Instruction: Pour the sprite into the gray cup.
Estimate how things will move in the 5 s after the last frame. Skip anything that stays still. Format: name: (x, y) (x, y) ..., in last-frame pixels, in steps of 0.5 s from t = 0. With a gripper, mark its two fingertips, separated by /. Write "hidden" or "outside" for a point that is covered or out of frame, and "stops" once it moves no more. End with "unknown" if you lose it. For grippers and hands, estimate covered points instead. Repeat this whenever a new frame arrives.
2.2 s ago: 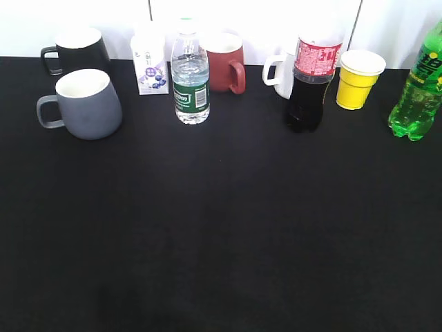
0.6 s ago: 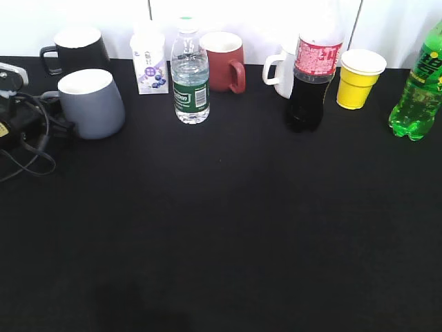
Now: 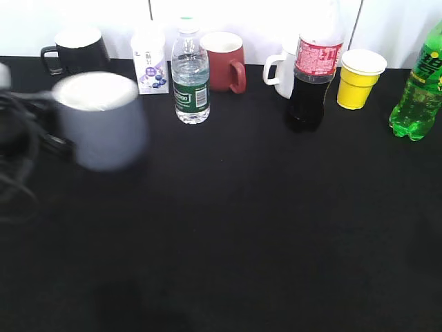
gray mug: (99, 120) (128, 131) (128, 131) (145, 148) (158, 168) (169, 186) (173, 192) (173, 192) (173, 187) (168, 171) (99, 118)
green Sprite bottle: (423, 85) (423, 85) (424, 85) (373, 67) (321, 81) (273, 103) (264, 105) (262, 107) (262, 99) (281, 72) (330, 50)
robot's left gripper: (65, 101)/(69, 103) (97, 107)/(100, 109) (97, 107)/(100, 109) (113, 117)/(117, 120) (143, 134)/(146, 136) (149, 146)/(152, 148) (152, 153)/(154, 156) (152, 152)/(155, 155) (152, 152)/(155, 155) (148, 138)/(151, 141) (39, 107)/(43, 107)
robot's right gripper: outside (421, 107)/outside (403, 95)/(435, 96) (371, 86)/(403, 74) (299, 118)/(313, 88) (294, 103)/(304, 73) (290, 87)/(296, 58) (291, 86)/(296, 57) (291, 85)/(296, 56) (286, 85)/(304, 55) (291, 70)/(318, 64)

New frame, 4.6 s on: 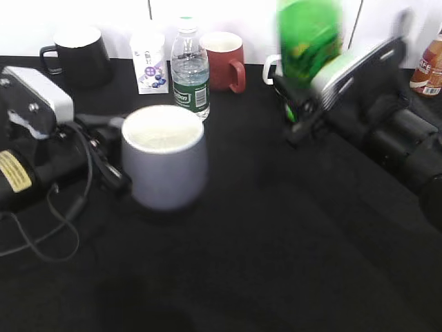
gray mug: (162, 157) (78, 104) (85, 100) (92, 96) stops
green Sprite bottle: (310, 44) (338, 53) (381, 75) (423, 96) (433, 94) (425, 78) stops
robot's left gripper: (134, 126)/(138, 128) (35, 96)/(39, 97) (59, 91)/(65, 91) (36, 109)/(55, 111) (79, 102)/(99, 108) (81, 108)/(100, 114) (65, 162)/(84, 170) outside stops
robot's right gripper: (281, 80)/(308, 61) (297, 76)/(323, 72) (346, 92)/(375, 91) (395, 87)/(424, 88) (412, 84)/(437, 85) (409, 99)/outside outside outside stops

